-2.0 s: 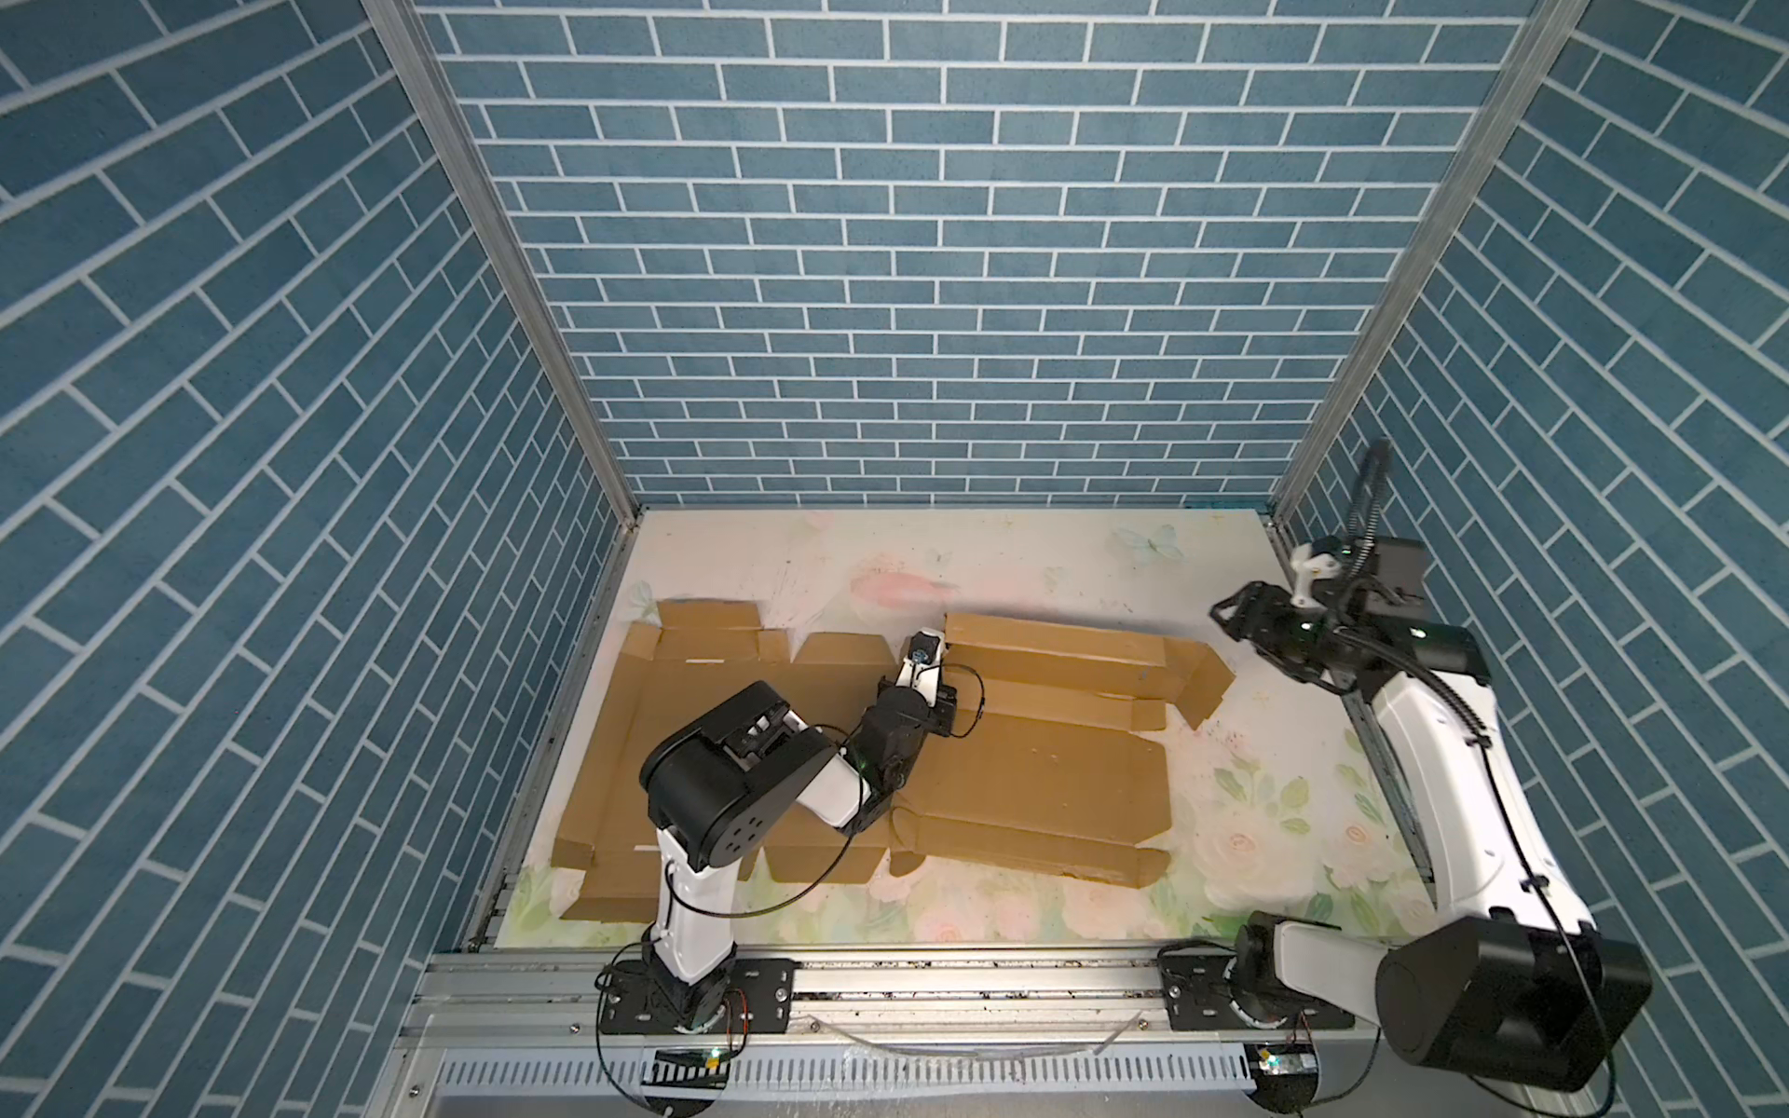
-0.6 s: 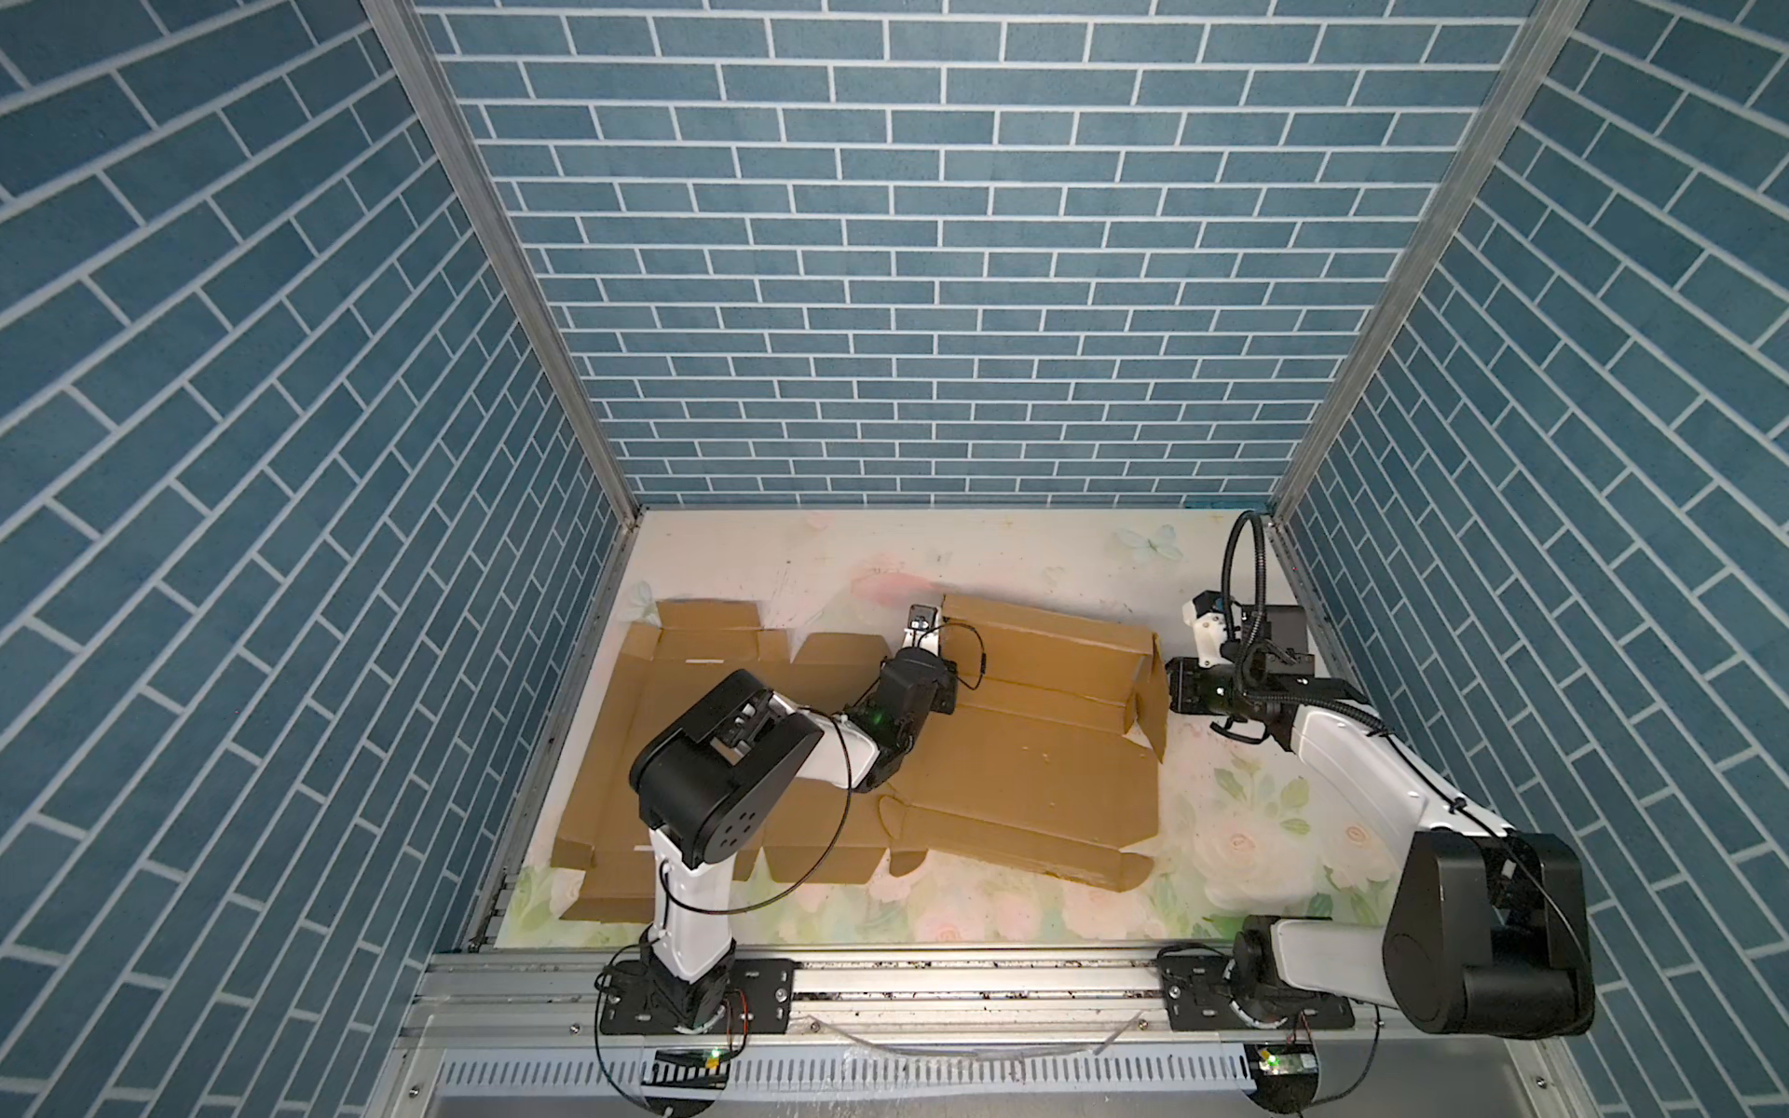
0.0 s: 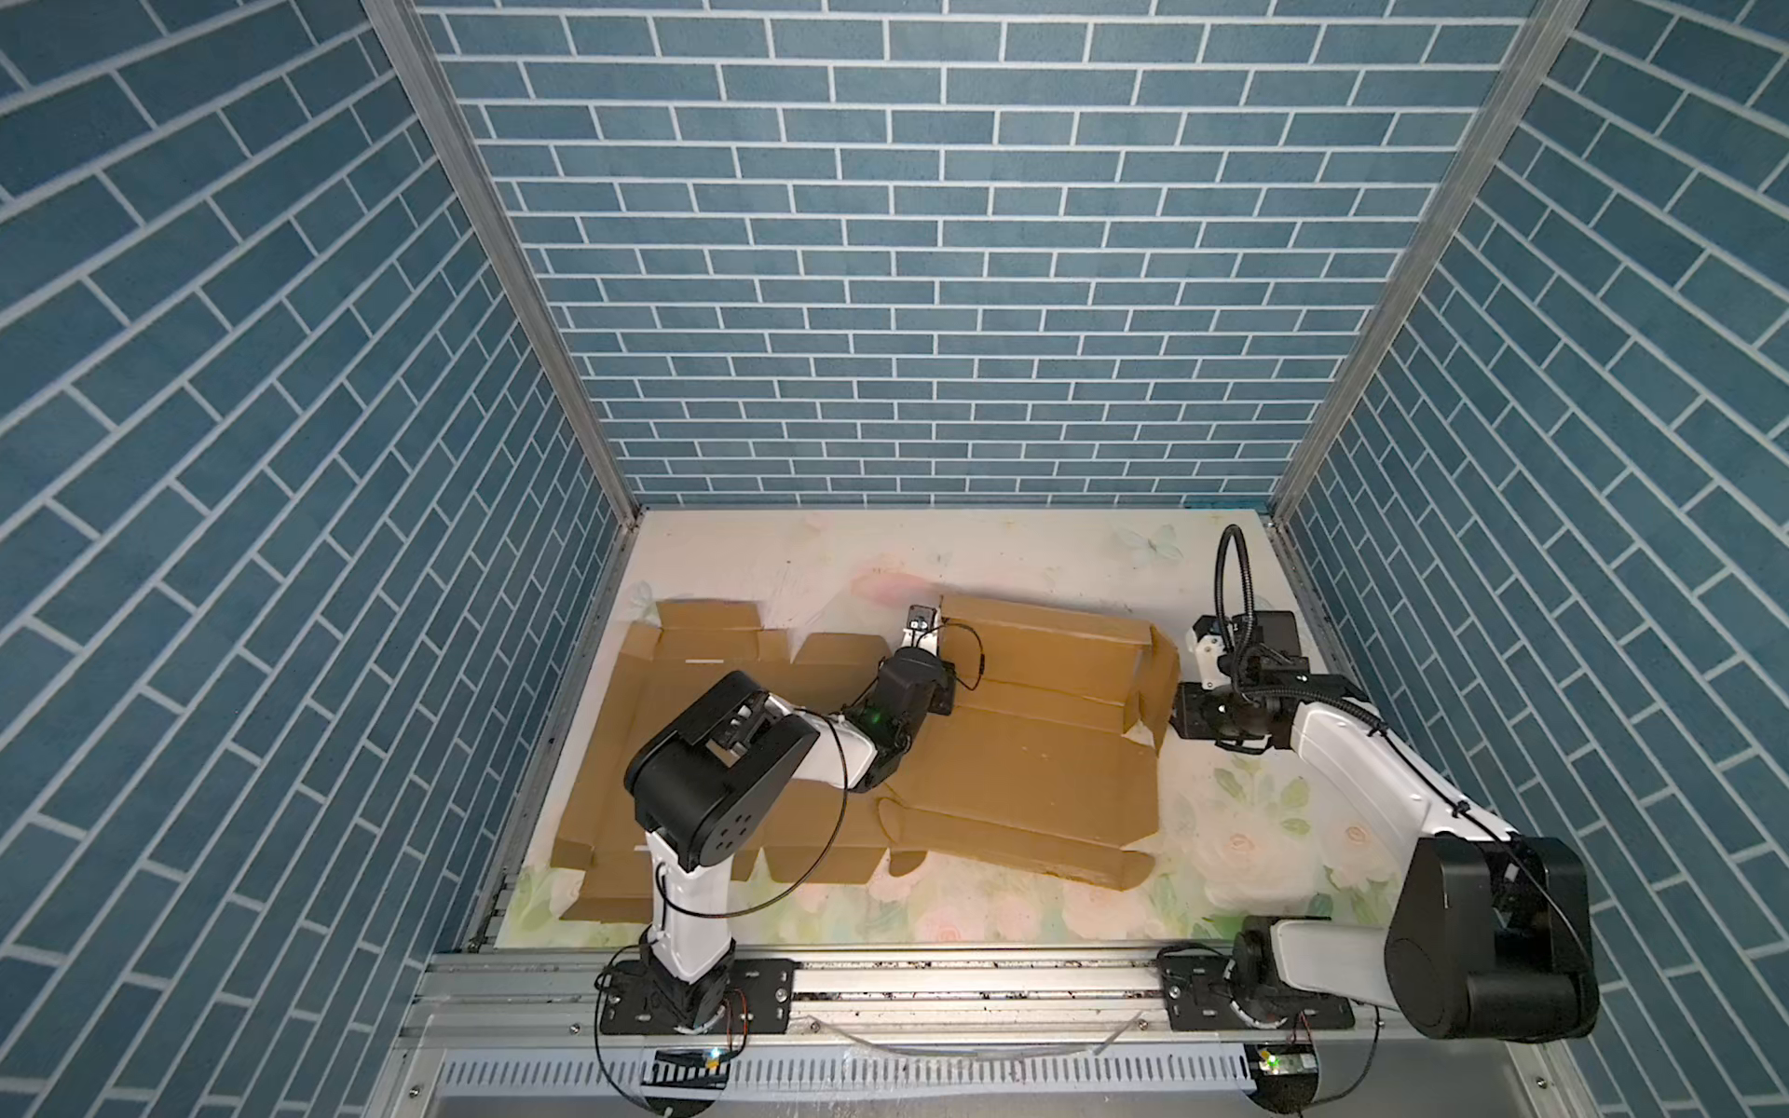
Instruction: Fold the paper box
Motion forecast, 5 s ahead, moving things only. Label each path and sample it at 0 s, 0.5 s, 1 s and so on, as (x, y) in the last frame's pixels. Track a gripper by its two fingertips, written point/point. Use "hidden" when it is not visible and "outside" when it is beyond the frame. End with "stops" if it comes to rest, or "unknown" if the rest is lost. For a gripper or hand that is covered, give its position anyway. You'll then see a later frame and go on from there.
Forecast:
robot's right gripper: (1166, 714)/(1190, 715) (1142, 700)/(1162, 698) (1126, 689)/(1149, 687) (1125, 693)/(1153, 690) (1124, 663)/(1150, 661) (1149, 661)/(1151, 661) (1153, 694)/(1160, 697) (1138, 718)/(1178, 727) (1089, 658)/(1129, 657) (1049, 660)/(1082, 659) (1030, 664)/(1063, 655)

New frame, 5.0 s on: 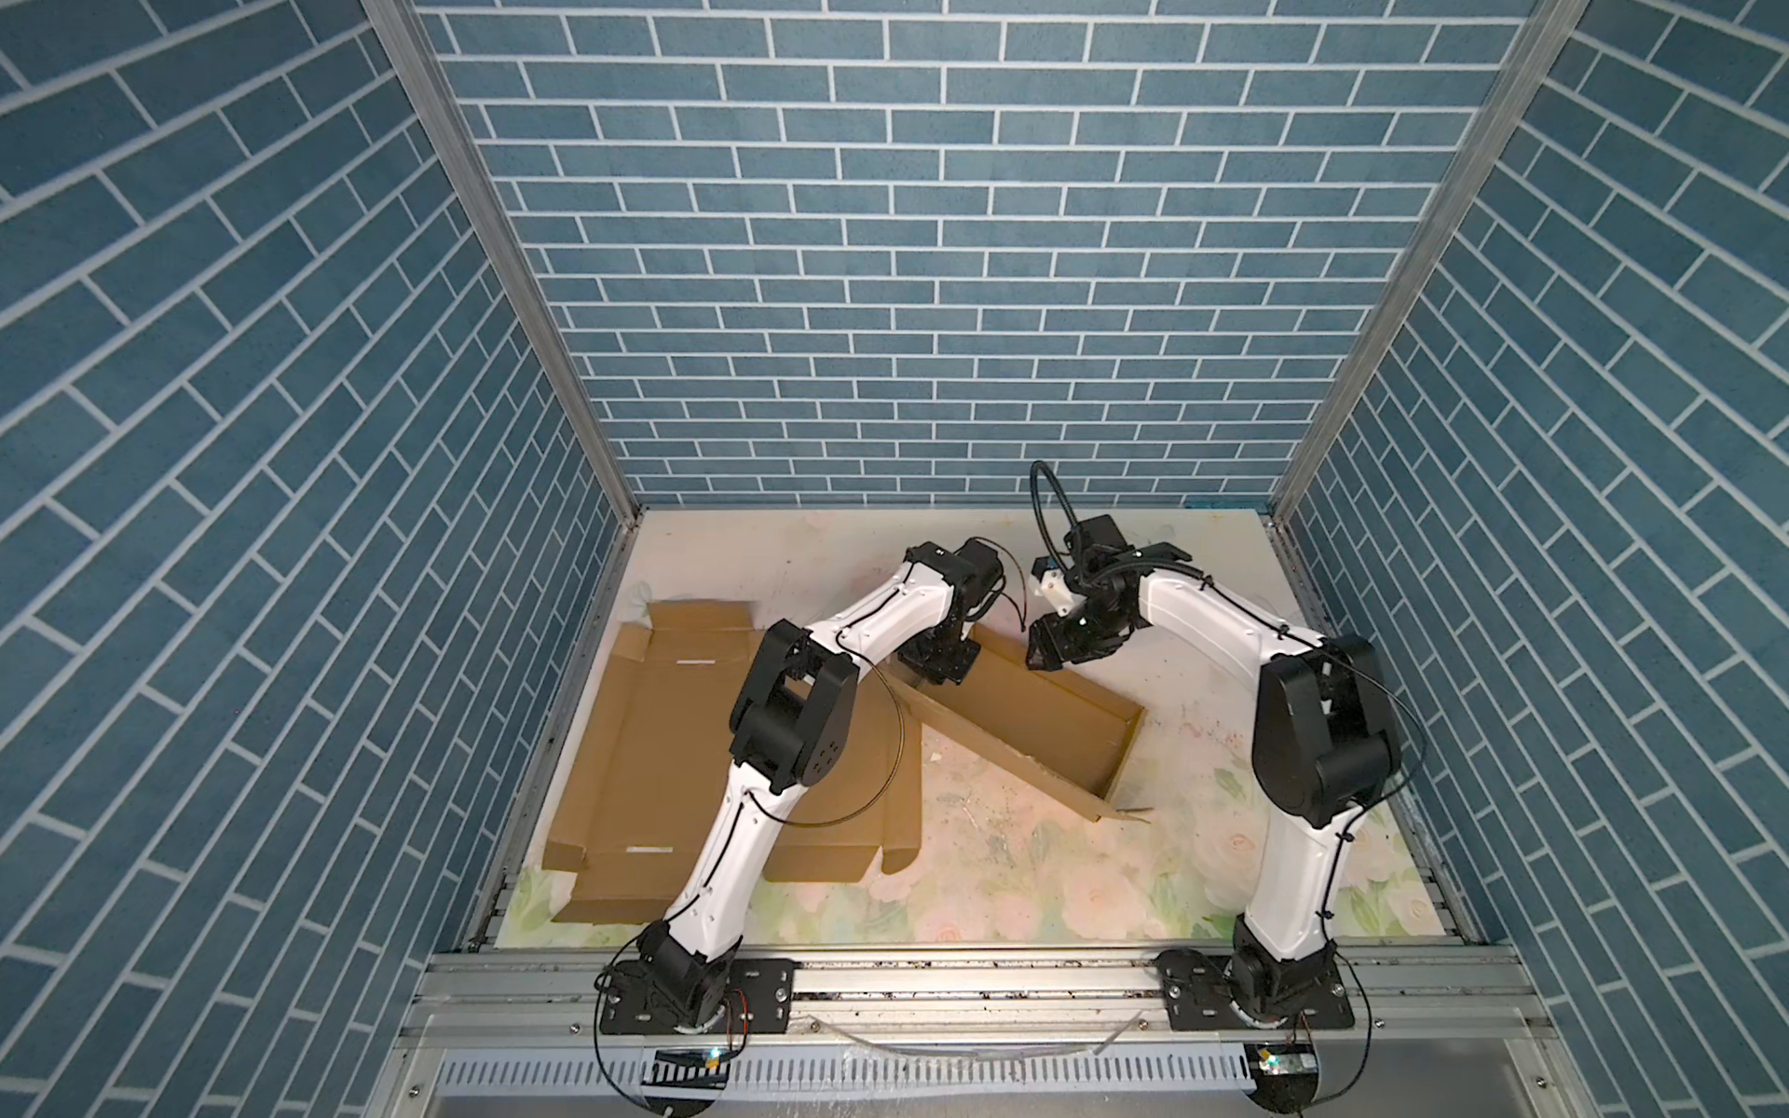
brown cardboard box: (1023, 724) (1023, 721) (1054, 690) (1054, 684) (1017, 676) (1013, 662) (1003, 637) (1016, 622) (1036, 609) stops
robot's left gripper: (929, 677)/(935, 680) (936, 630)/(962, 643) (933, 525)/(975, 543) (880, 501)/(928, 520) (796, 551)/(850, 559) (786, 629)/(848, 624) (782, 619)/(834, 614) (821, 607)/(863, 607) (864, 579)/(904, 588) (866, 550)/(906, 562) (900, 543)/(929, 555)
robot's right gripper: (1030, 664)/(1063, 655) (1039, 663)/(1058, 659) (1090, 654)/(1102, 658) (1128, 698)/(1137, 710) (1128, 673)/(1163, 689) (1069, 629)/(1100, 617) (1087, 643)/(1098, 640) (1141, 700)/(1148, 701) (1130, 678)/(1140, 678) (1131, 647)/(1166, 650) (1162, 555)/(1189, 555)

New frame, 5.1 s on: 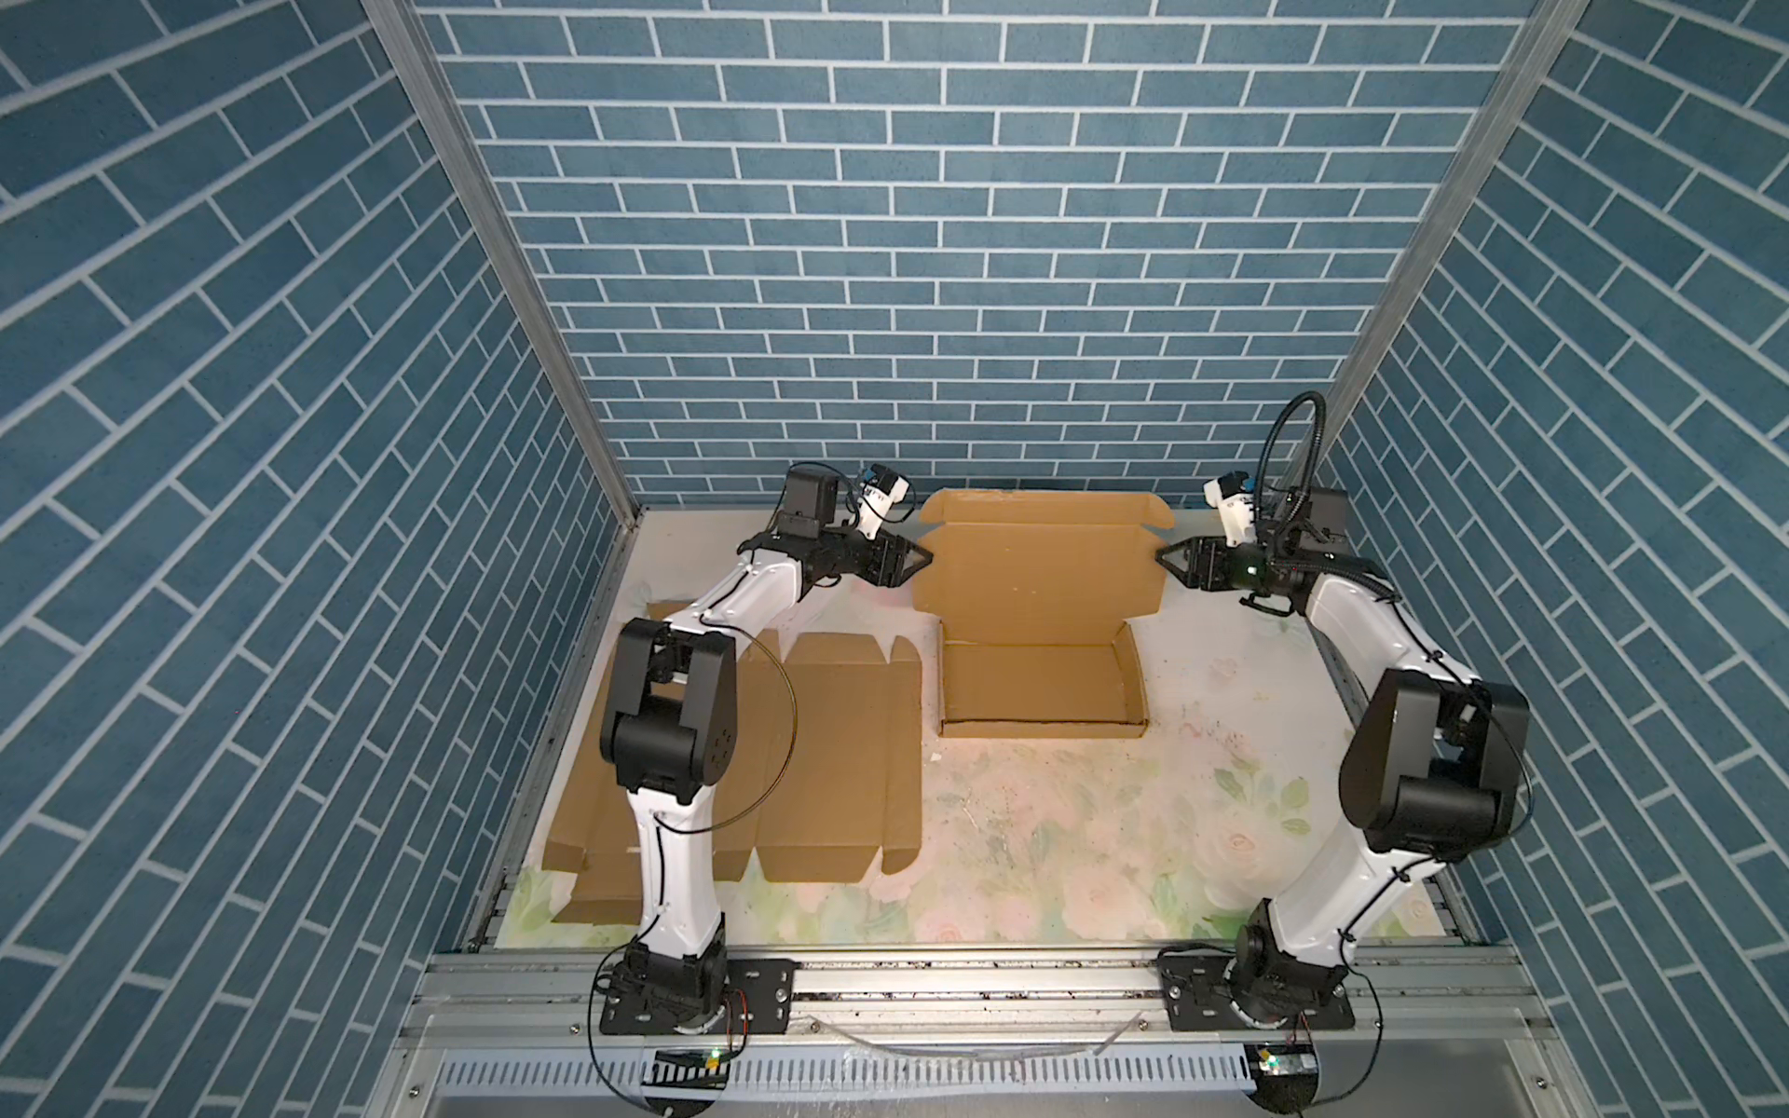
brown cardboard box: (1040, 609) (1034, 612) (1036, 610) (1044, 613) (1061, 623) (1075, 631) (1085, 636) (1086, 640) (1077, 636) (1065, 635) (1058, 657)
robot's left gripper: (903, 543)/(929, 555) (922, 554)/(930, 558) (926, 565)/(926, 565) (943, 557)/(944, 558) (961, 574)/(962, 574) (980, 586)/(981, 586) (990, 589)/(990, 590) (992, 598)/(993, 599) (982, 589)/(983, 589) (973, 594)/(974, 594) (958, 623)/(959, 623)
robot's right gripper: (1157, 554)/(1182, 553) (1141, 555)/(1150, 553) (1134, 570)/(1135, 569) (1137, 570)/(1138, 570) (1153, 591)/(1153, 591) (1166, 605)/(1166, 605) (1172, 614)/(1173, 614) (1175, 620)/(1176, 621) (1163, 614)/(1164, 614) (1150, 617)/(1150, 617) (1127, 631)/(1147, 632)

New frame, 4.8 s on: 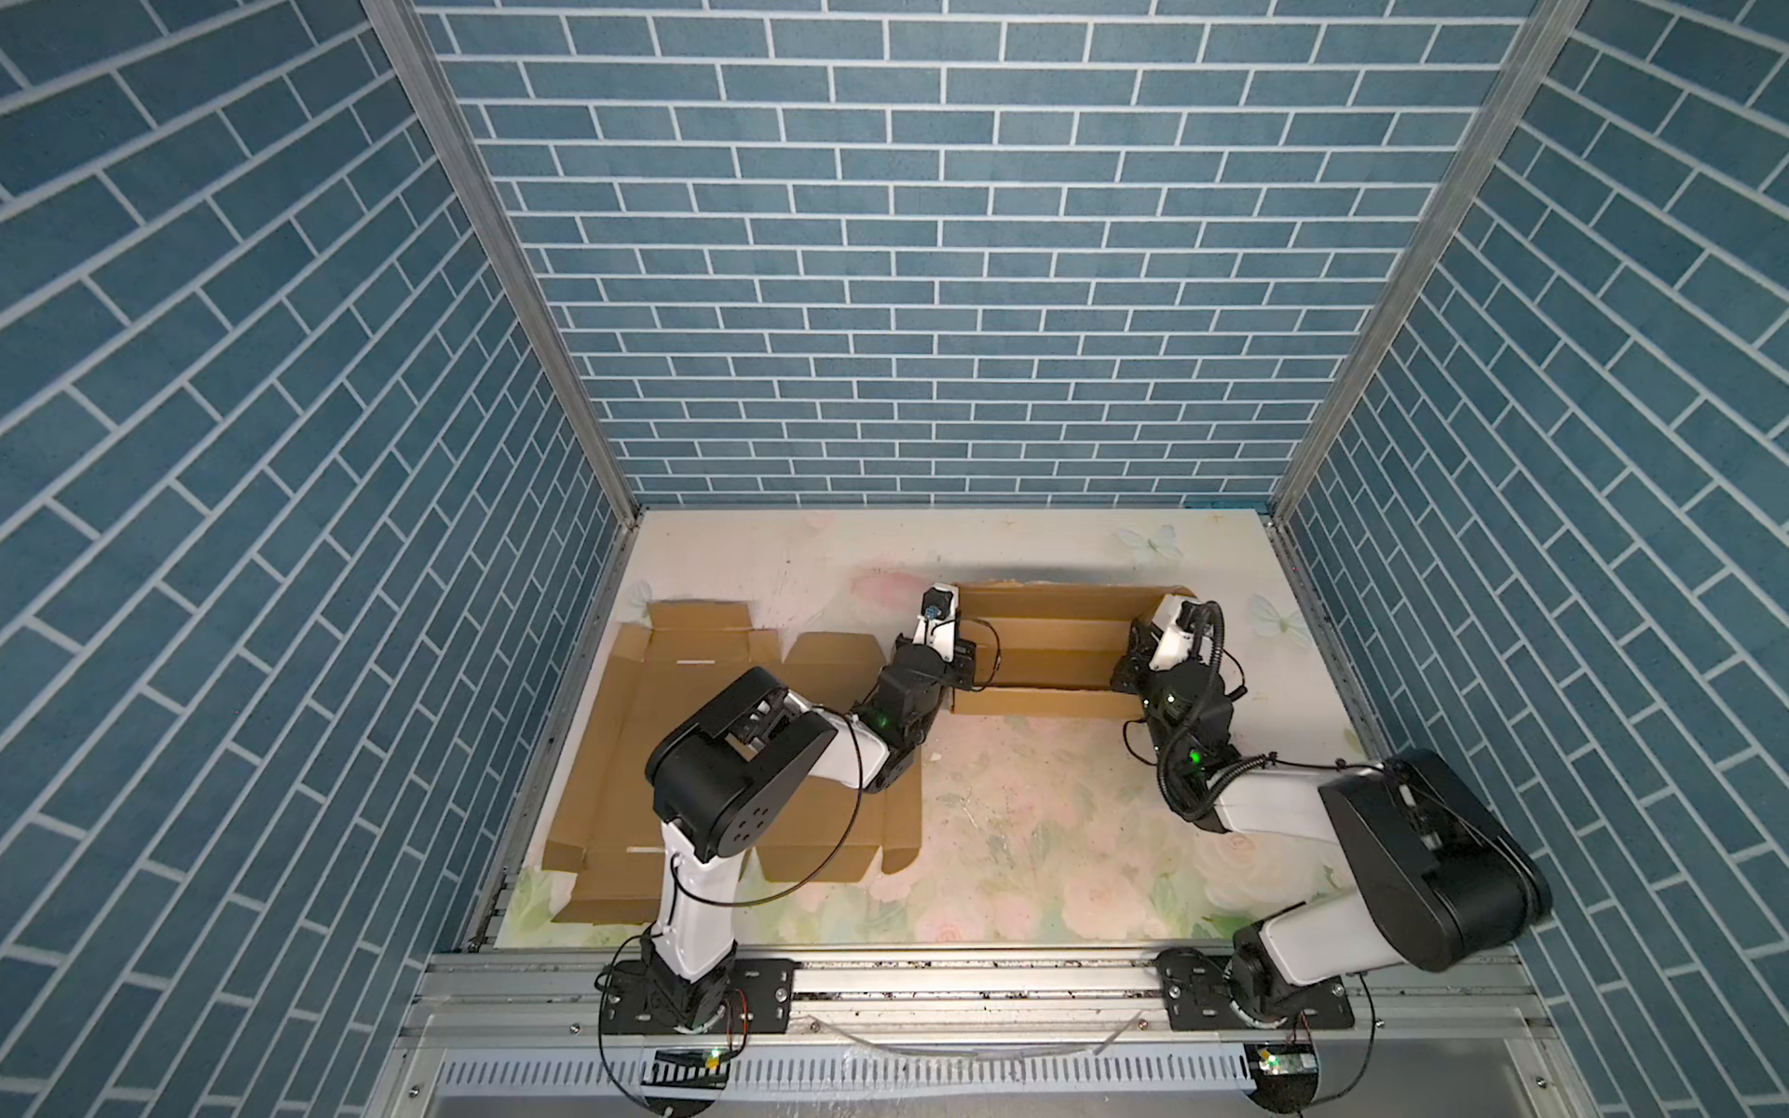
brown cardboard box: (1059, 648) (1057, 674) (1057, 685) stops
robot's left gripper: (959, 616)/(960, 616) (959, 629)/(960, 629) (958, 638)/(959, 638) (958, 639)/(959, 640) (958, 641)/(958, 641) (931, 671)/(943, 676) (870, 634)/(909, 644) (910, 583)/(947, 599) (966, 656)/(987, 664) (962, 665)/(986, 674) (937, 606)/(979, 616)
robot's right gripper: (1133, 622)/(1143, 624) (1123, 672)/(1148, 668) (1126, 638)/(1150, 623) (1072, 645)/(1089, 617) (1066, 645)/(1067, 642) (1060, 678)/(1060, 677) (1056, 694)/(1056, 693) (1032, 738)/(1040, 711) (1022, 759)/(1033, 727) (1061, 686)/(1090, 666) (1160, 695)/(1202, 718)

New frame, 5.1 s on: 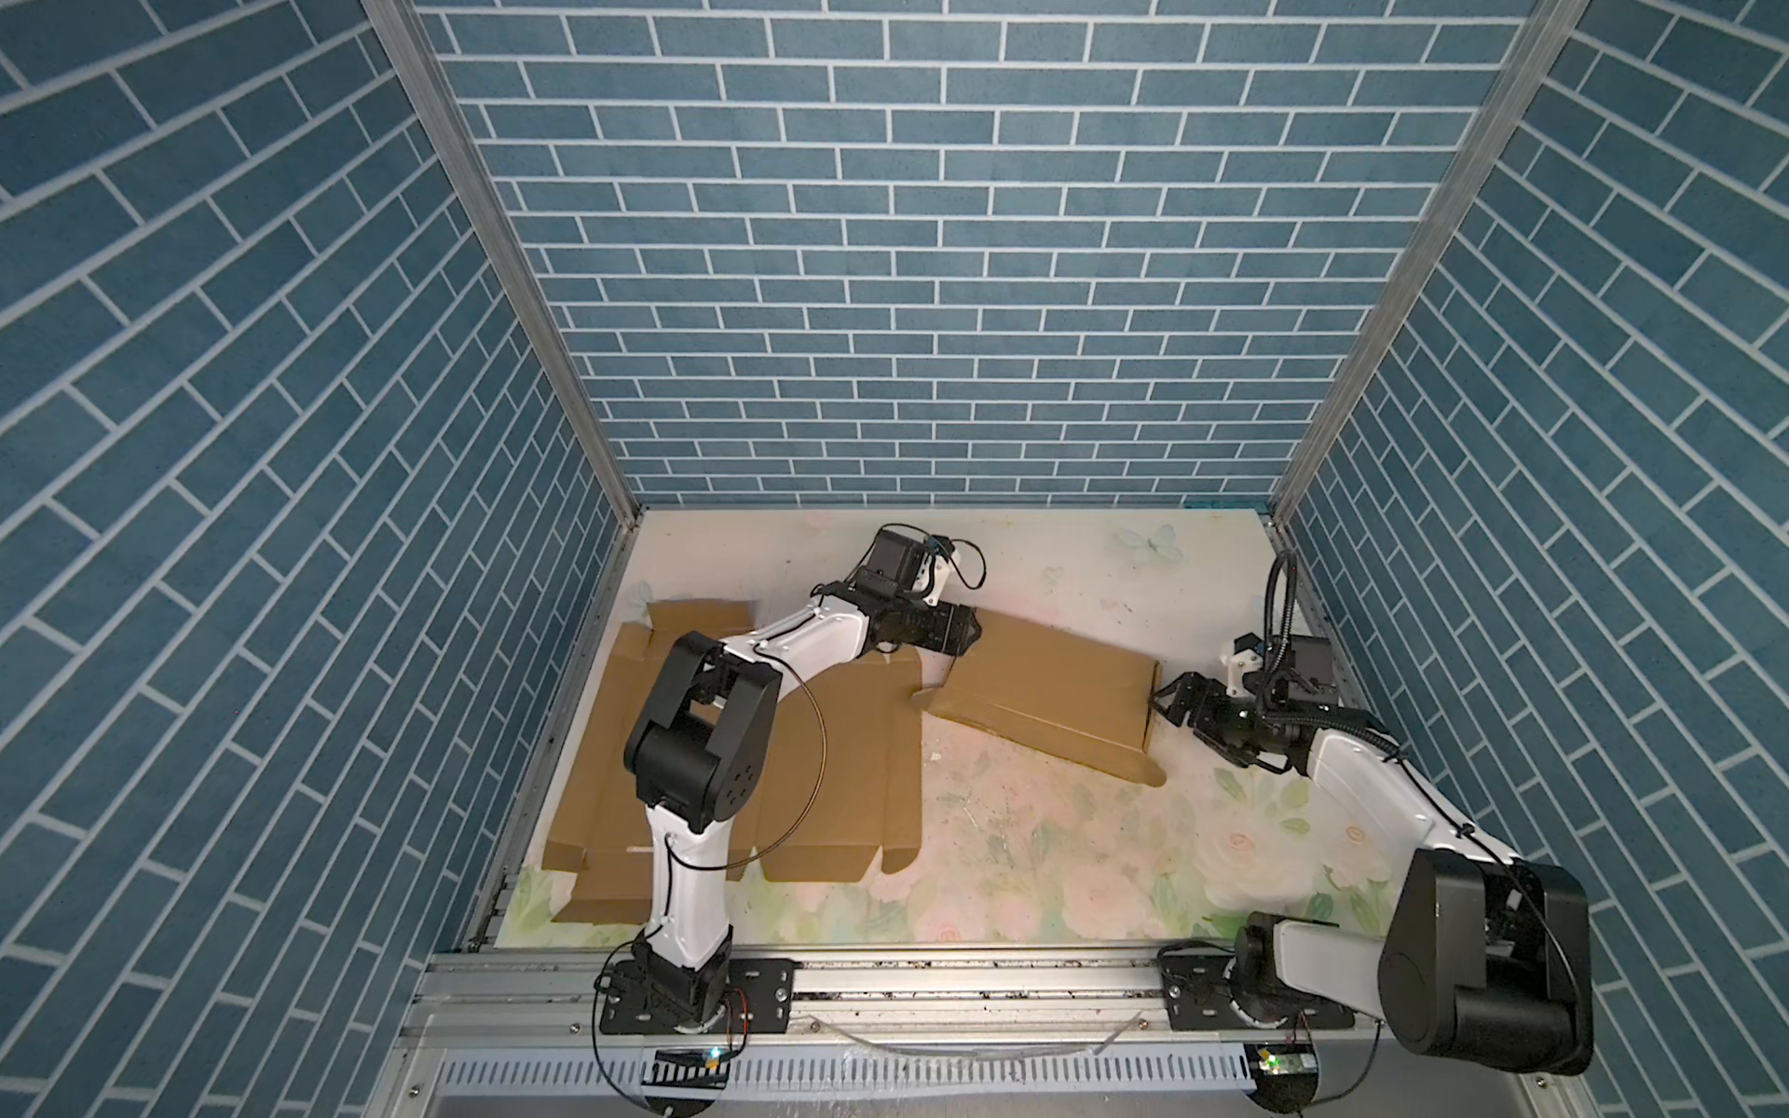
brown cardboard box: (1045, 693) (1045, 696) (1038, 689) (1037, 685) (1047, 670) (1059, 651) (1057, 654) (1044, 669) (1036, 671) (1031, 668) (1029, 638)
robot's left gripper: (936, 620)/(978, 631) (942, 650)/(972, 657) (951, 642)/(963, 642) (949, 642)/(958, 640) (933, 647)/(955, 641) (908, 587)/(940, 596) (1000, 651)/(1005, 712) (999, 655)/(992, 704) (996, 656)/(989, 702) (982, 662)/(979, 696) (966, 622)/(969, 659)
robot's right gripper: (1151, 700)/(1193, 729) (1137, 712)/(1162, 735) (1132, 701)/(1158, 742) (1114, 696)/(1135, 736) (1103, 679)/(1113, 706) (1128, 658)/(1127, 683) (1124, 652)/(1122, 682) (1112, 668)/(1111, 700) (1108, 670)/(1107, 703) (1103, 661)/(1103, 707) (1166, 621)/(1166, 665)

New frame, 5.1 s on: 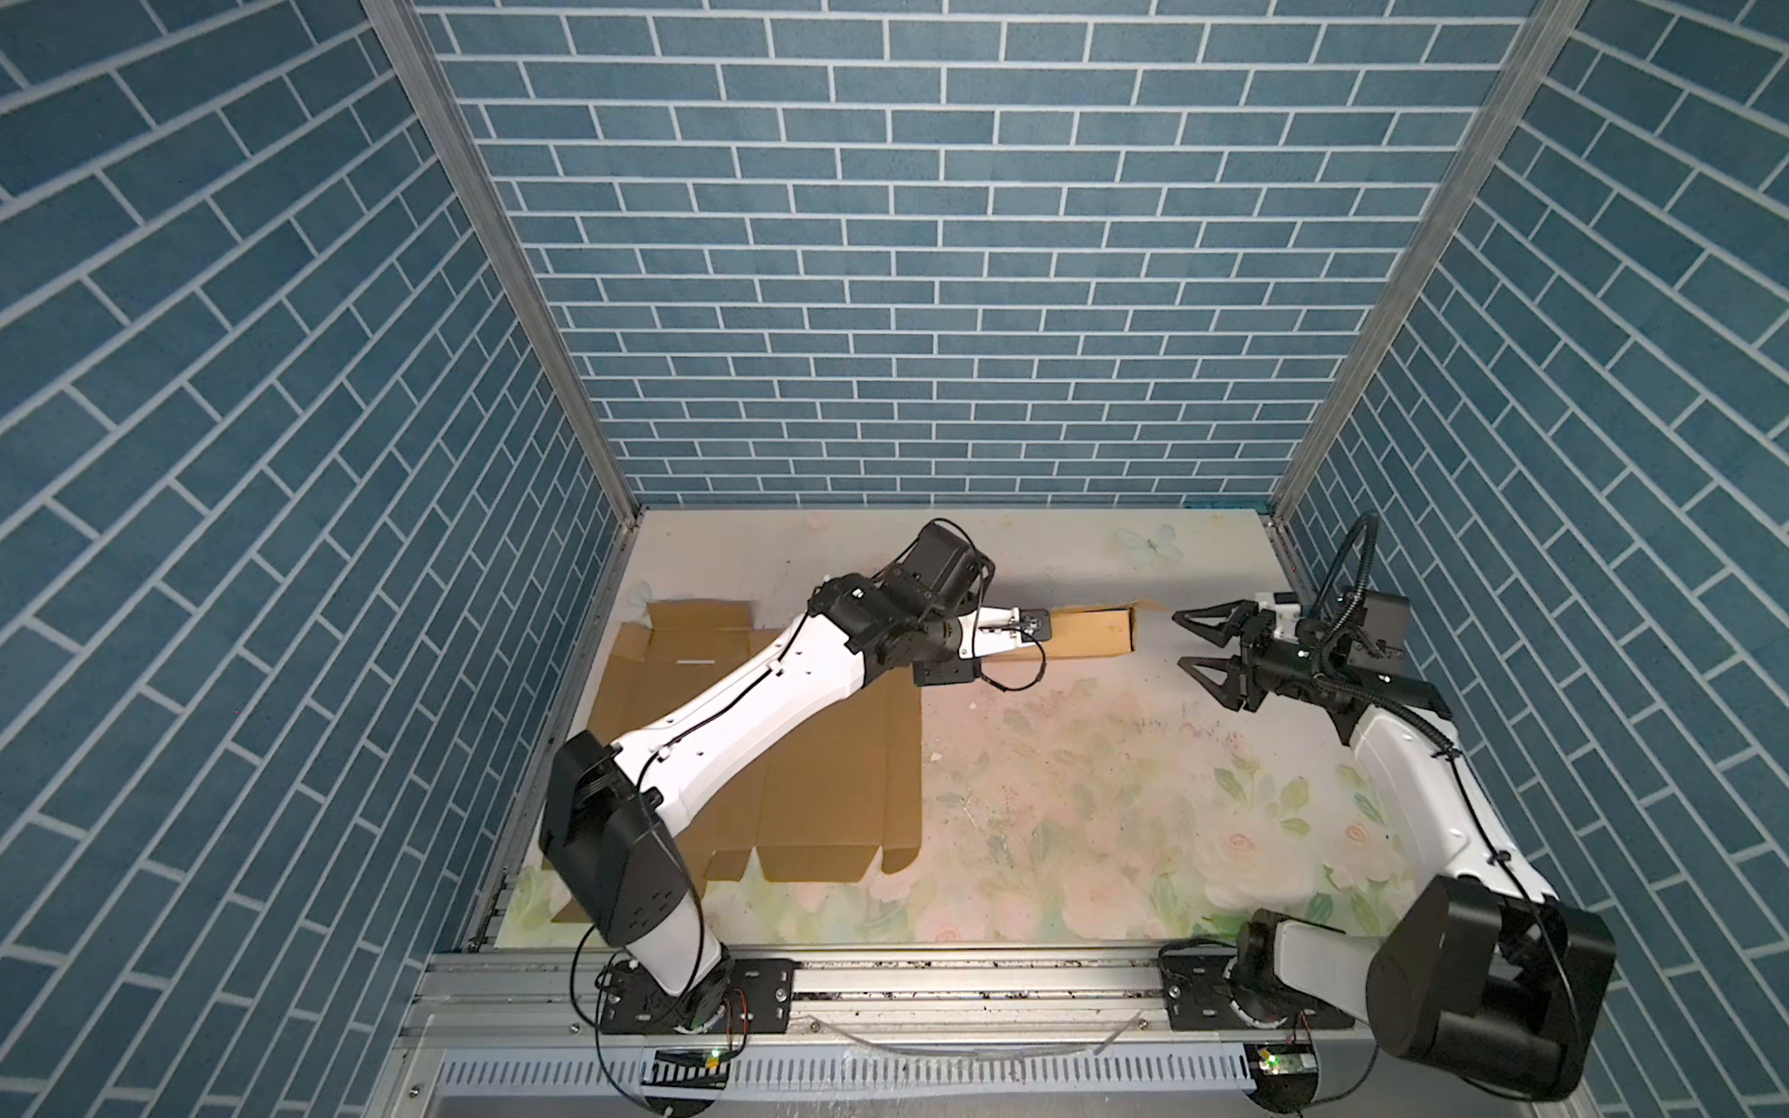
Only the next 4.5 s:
brown cardboard box: (1029, 634) (1018, 692) stops
robot's left gripper: (970, 623)/(973, 660) (978, 672)/(982, 705) stops
robot's right gripper: (1175, 617)/(1179, 659) (1157, 657)/(1185, 674) (1121, 667)/(1144, 681) (1119, 673)/(1144, 683) (1151, 655)/(1177, 647) (1140, 665)/(1153, 657) (1140, 664)/(1141, 663) stops

